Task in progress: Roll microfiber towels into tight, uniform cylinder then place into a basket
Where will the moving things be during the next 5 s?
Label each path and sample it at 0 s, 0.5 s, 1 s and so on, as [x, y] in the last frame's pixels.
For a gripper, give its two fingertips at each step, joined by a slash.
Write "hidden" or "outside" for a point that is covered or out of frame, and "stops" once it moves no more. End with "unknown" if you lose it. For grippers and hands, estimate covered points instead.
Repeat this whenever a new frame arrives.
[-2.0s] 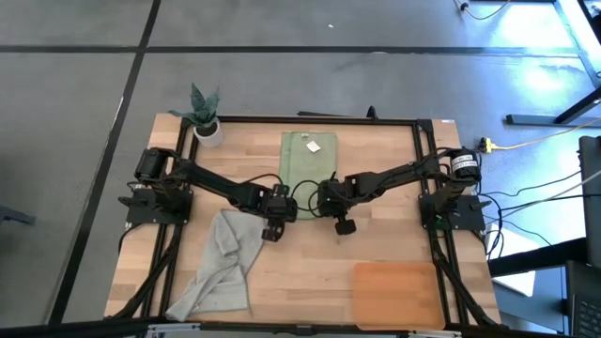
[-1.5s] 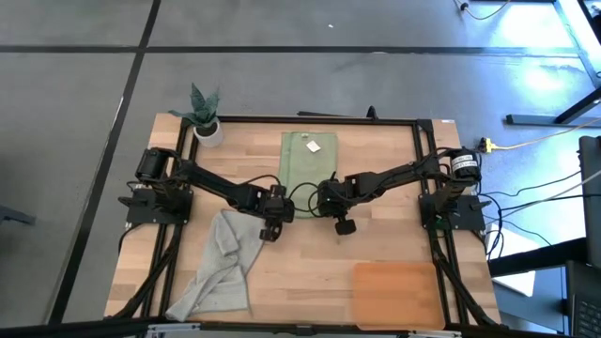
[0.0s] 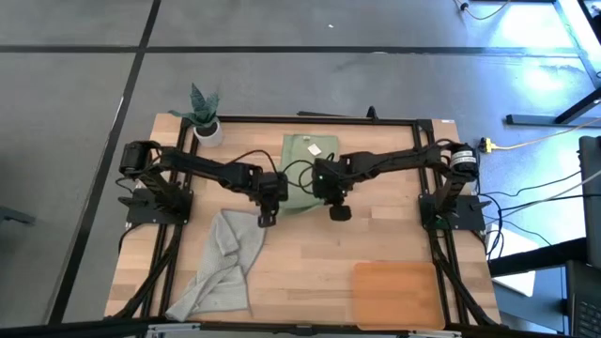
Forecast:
robot's left gripper: [278, 208]/[278, 208] [281, 211]/[281, 212] [288, 208]/[288, 213] [289, 206]/[289, 210] [289, 209]/[290, 213] [290, 212]/[291, 216] [288, 214]/[288, 214] [290, 205]/[290, 205] [294, 196]/[294, 196] [296, 193]/[296, 193] [297, 188]/[298, 192]
robot's right gripper: [326, 205]/[326, 204] [325, 199]/[324, 199] [324, 199]/[323, 198] [323, 198]/[323, 198] [323, 197]/[323, 197] [323, 196]/[323, 196] [325, 197]/[325, 197] [333, 204]/[333, 203] [335, 194]/[335, 194] [335, 189]/[335, 188] [334, 186]/[337, 179]

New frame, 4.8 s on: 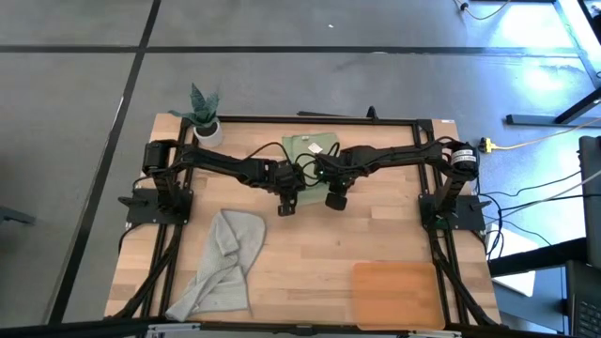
robot's left gripper: [297, 191]/[297, 193] [297, 182]/[298, 187] [286, 172]/[287, 177] stops
robot's right gripper: [334, 190]/[336, 185] [333, 184]/[336, 177] [334, 202]/[333, 195] [329, 191]/[328, 184] [330, 185]/[329, 178] [331, 185]/[331, 178] [331, 184]/[331, 181] [332, 176]/[332, 176] [340, 172]/[340, 171] [339, 175]/[342, 168] [343, 188]/[343, 179]

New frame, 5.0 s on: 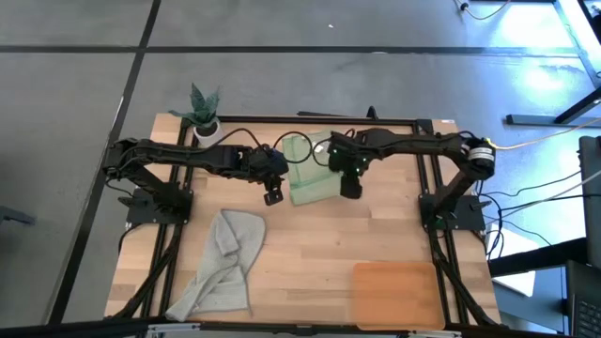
robot's left gripper: [283, 175]/[284, 180] [283, 175]/[284, 179] [283, 175]/[284, 179] [283, 175]/[284, 179] [287, 180]/[288, 185] [292, 188]/[293, 193] [293, 188]/[293, 192] [293, 190]/[293, 194] stops
robot's right gripper: [343, 188]/[343, 179] [335, 200]/[333, 191] [341, 196]/[340, 186] [341, 194]/[342, 189] [330, 190]/[330, 190] stops

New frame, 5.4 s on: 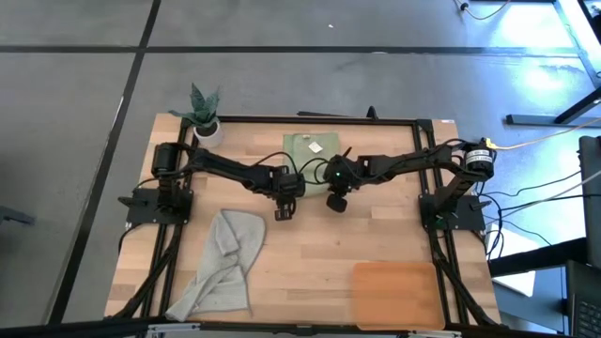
robot's left gripper: [289, 198]/[289, 198] [284, 200]/[284, 200] [288, 184]/[288, 184] [288, 178]/[288, 178] [289, 187]/[289, 187] [292, 178]/[292, 178] stops
robot's right gripper: [328, 190]/[329, 189] [330, 202]/[330, 202] [334, 191]/[334, 191] [334, 184]/[334, 183] [335, 187]/[335, 187] [338, 179]/[338, 179] [340, 174]/[340, 173] [335, 173]/[339, 170] [336, 163]/[341, 159] [328, 180]/[330, 175] [327, 169]/[330, 164]

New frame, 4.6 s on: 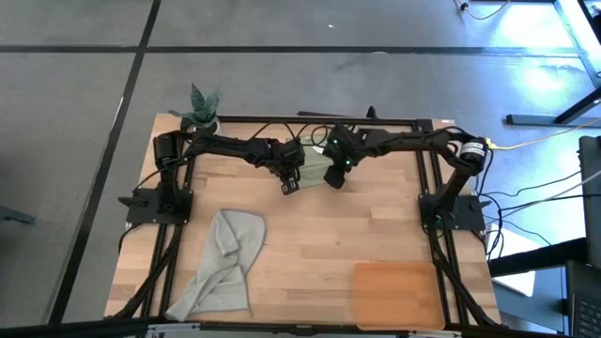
robot's left gripper: [293, 174]/[293, 174] [293, 175]/[293, 175] [293, 173]/[293, 173] [291, 168]/[293, 171] [299, 161]/[301, 164] [299, 171]/[301, 174] [298, 168]/[299, 171] [296, 167]/[298, 170] [289, 156]/[291, 160] [275, 144]/[277, 147] [271, 144]/[273, 147]
robot's right gripper: [326, 178]/[329, 173] [328, 167]/[331, 162] [328, 171]/[331, 167] [328, 172]/[332, 167] [328, 172]/[332, 167] [328, 173]/[332, 169] [327, 173]/[331, 168] [328, 166]/[331, 161] [329, 160]/[332, 155] [339, 156]/[341, 150] [328, 168]/[330, 161]

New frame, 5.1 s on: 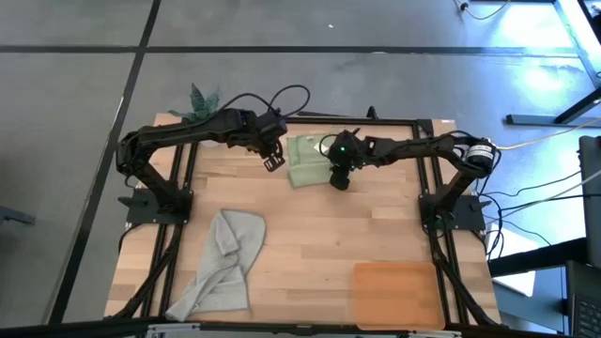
green microfiber towel: [316, 160] [317, 159] [317, 166] [315, 181] stops
robot's right gripper: [330, 169]/[333, 163] [333, 169]/[336, 163] [331, 184]/[333, 178] [329, 196]/[330, 189] [330, 189]/[332, 183] [331, 180]/[333, 174] [332, 185]/[333, 177] [337, 201]/[337, 193] stops

